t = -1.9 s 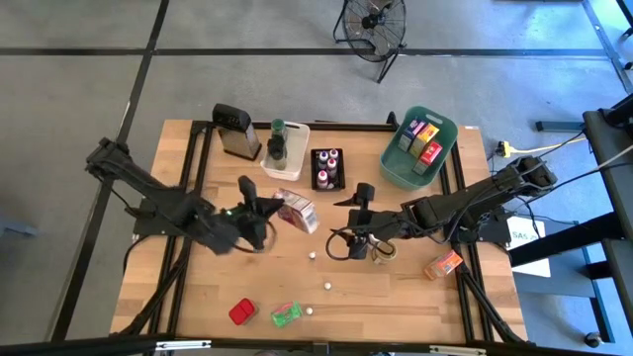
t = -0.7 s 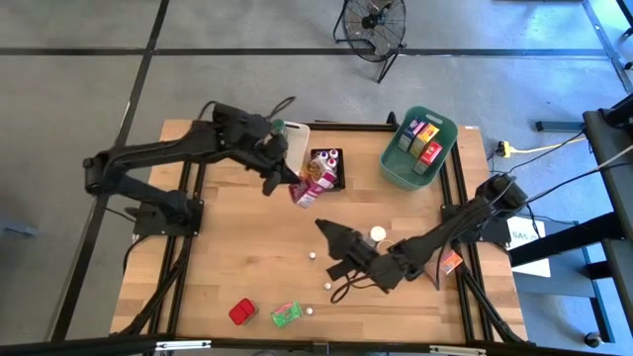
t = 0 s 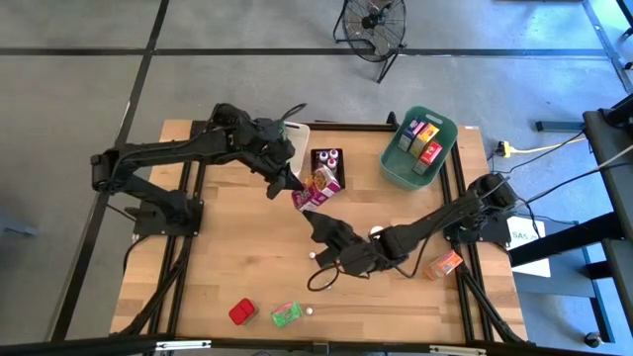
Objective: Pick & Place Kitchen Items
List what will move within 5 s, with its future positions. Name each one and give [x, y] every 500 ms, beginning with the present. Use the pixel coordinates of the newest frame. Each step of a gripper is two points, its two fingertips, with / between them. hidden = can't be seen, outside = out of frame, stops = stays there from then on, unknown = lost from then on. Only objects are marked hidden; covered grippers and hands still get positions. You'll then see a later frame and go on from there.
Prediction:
pink snack box: [316, 189] [316, 189] [317, 192] [332, 193] [356, 193] [380, 190] [407, 172] [393, 176] [386, 166] [394, 155] [400, 149]
robot's left gripper: [303, 188]/[303, 189] [303, 188]/[303, 188] [303, 190]/[303, 191] [304, 189]/[304, 193] [310, 179]/[307, 191] [291, 172]/[288, 186] [290, 185]/[287, 199] [291, 188]/[288, 201] stops
robot's right gripper: [314, 214]/[304, 210] [314, 203]/[302, 198] [308, 205]/[300, 202] [308, 202]/[303, 200] [313, 202]/[311, 197] [372, 196]/[376, 186] [403, 167]/[413, 161] [389, 173]/[395, 165] [376, 168]/[379, 157] [389, 151]/[392, 142] [400, 142]/[406, 136]

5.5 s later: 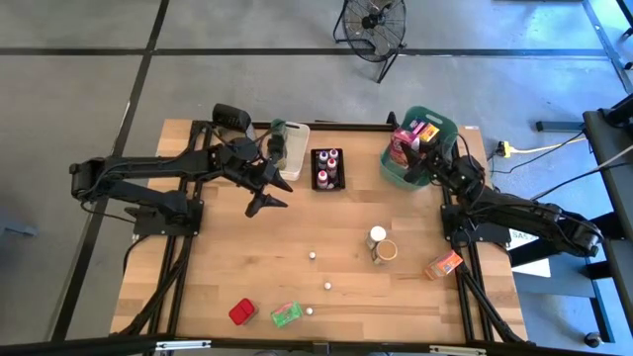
pink snack box: [403, 147] [401, 151] [396, 154] [400, 161] [401, 167] stops
robot's left gripper: [292, 192]/[288, 206] [292, 192]/[288, 206] [292, 192]/[288, 206] [292, 192]/[288, 206] [292, 192]/[288, 206] [292, 196]/[288, 209] [292, 203]/[286, 216] [290, 211]/[284, 224] [287, 225]/[279, 238] stops
robot's right gripper: [401, 142]/[406, 136] [395, 147]/[401, 142] [388, 148]/[396, 141] [386, 148]/[396, 139] [391, 141]/[400, 131] [380, 173]/[381, 157] [375, 195]/[376, 175] [365, 227]/[363, 203] [373, 226]/[382, 208] [372, 237]/[381, 220] [371, 240]/[380, 224]

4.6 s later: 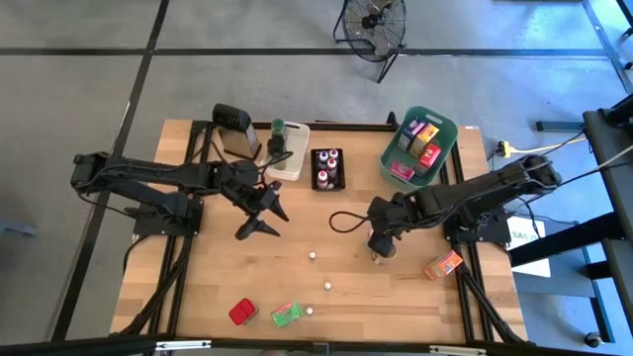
white-capped bottle: [375, 237] hidden hidden hidden [342, 225] [331, 218] [331, 217] [328, 215] stops
robot's left gripper: [288, 222]/[280, 235] [288, 221]/[280, 235] [287, 222]/[280, 235] [284, 224]/[276, 237] [300, 212]/[292, 227] [321, 212]/[316, 227] [324, 201]/[321, 220] [324, 205]/[318, 227] [332, 208]/[327, 229] [330, 212]/[326, 227] [329, 212]/[326, 224]
robot's right gripper: [372, 238]/[381, 222] [371, 242]/[380, 226] [373, 242]/[379, 230] [362, 239]/[367, 227] [340, 230]/[342, 216] [335, 225]/[337, 212] [335, 226]/[337, 212] [334, 223]/[335, 209] [332, 222]/[334, 208] [332, 222]/[334, 208] [334, 219]/[338, 201]

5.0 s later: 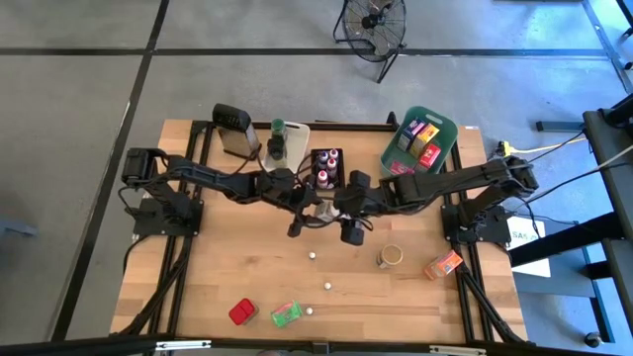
white-capped bottle: [328, 211] [316, 209] [308, 214] [308, 214] [307, 216] [307, 220] [310, 228] [313, 234] stops
robot's left gripper: [329, 212]/[326, 224] [318, 207]/[315, 220] [309, 210]/[306, 224] [309, 210]/[306, 224] [308, 214]/[304, 229] [310, 215]/[307, 229] [317, 224]/[312, 238] stops
robot's right gripper: [334, 219]/[338, 201] [348, 221]/[354, 201] [340, 240]/[342, 219] [334, 243]/[337, 217] [333, 213]/[346, 187] [330, 229]/[342, 204] [327, 233]/[339, 207] [319, 248]/[327, 219] [309, 256]/[310, 224] [306, 249]/[306, 218] [307, 251]/[305, 226]

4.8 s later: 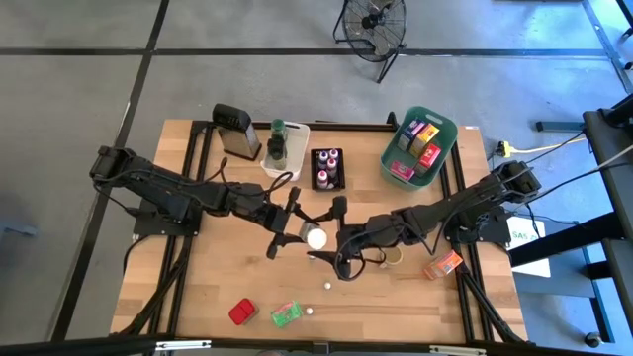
robot's right gripper: [307, 252]/[305, 223] [306, 246]/[304, 226] [307, 247]/[305, 227] [313, 241]/[313, 221] [312, 236]/[312, 221] [312, 237]/[312, 222] [312, 240]/[311, 224] [312, 237]/[312, 221] [313, 244]/[312, 222] [308, 245]/[306, 222] [302, 247]/[299, 222]

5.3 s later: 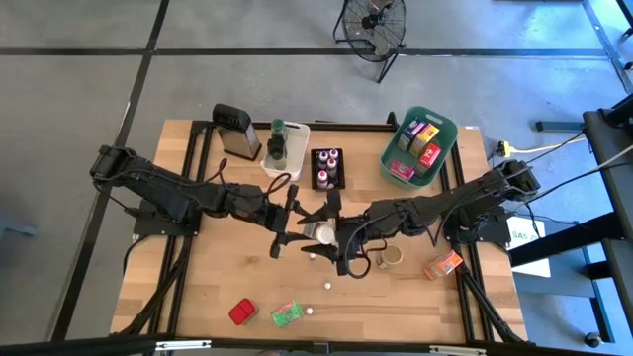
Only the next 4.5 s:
white-capped bottle: [320, 231] [311, 226] [302, 221] [295, 217] [297, 218] [301, 220] [301, 222] [303, 221] [306, 220] [309, 222]
robot's left gripper: [319, 227]/[314, 243] [319, 219]/[315, 235] [306, 211]/[303, 229] [302, 205]/[300, 223] [302, 206]/[300, 223] [307, 207]/[304, 224] [307, 209]/[303, 226] [307, 207]/[304, 224] [308, 201]/[304, 227] [304, 202]/[301, 227]
robot's right gripper: [298, 239]/[295, 214] [296, 235]/[293, 209] [313, 227]/[320, 199] [320, 249]/[324, 218] [308, 239]/[309, 200] [290, 227]/[291, 190] [292, 231]/[290, 196] [293, 226]/[291, 206] [302, 226]/[300, 209] [312, 228]/[311, 212]

